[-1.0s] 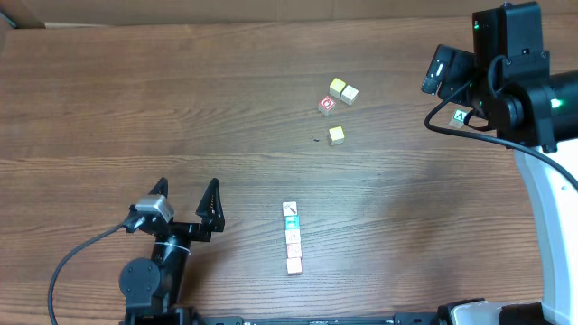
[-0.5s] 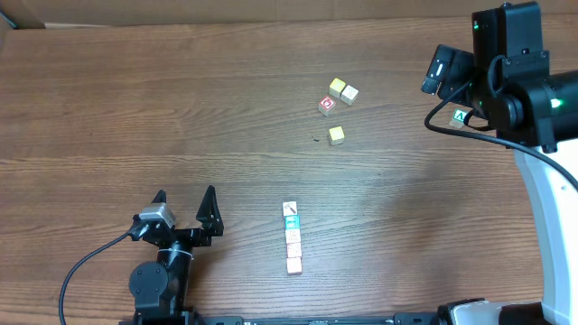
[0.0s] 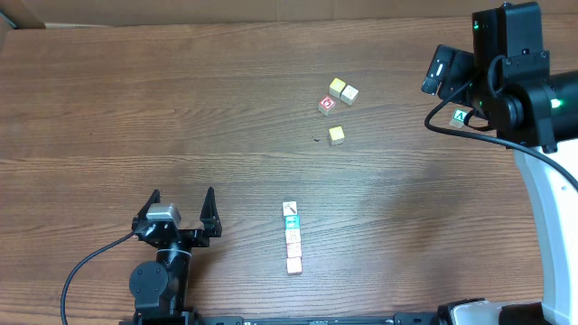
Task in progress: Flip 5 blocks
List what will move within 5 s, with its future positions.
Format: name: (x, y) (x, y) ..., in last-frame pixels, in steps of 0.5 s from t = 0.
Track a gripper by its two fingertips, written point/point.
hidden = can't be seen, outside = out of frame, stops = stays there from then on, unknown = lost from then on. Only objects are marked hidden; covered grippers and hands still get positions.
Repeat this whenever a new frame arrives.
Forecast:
robot's right gripper: (429, 59)/(492, 71) (429, 59)/(492, 71) (429, 59)/(492, 71) (426, 43)/(489, 57) (413, 100)/(473, 106) (408, 182)/(459, 182) (402, 187)/(451, 184) stops

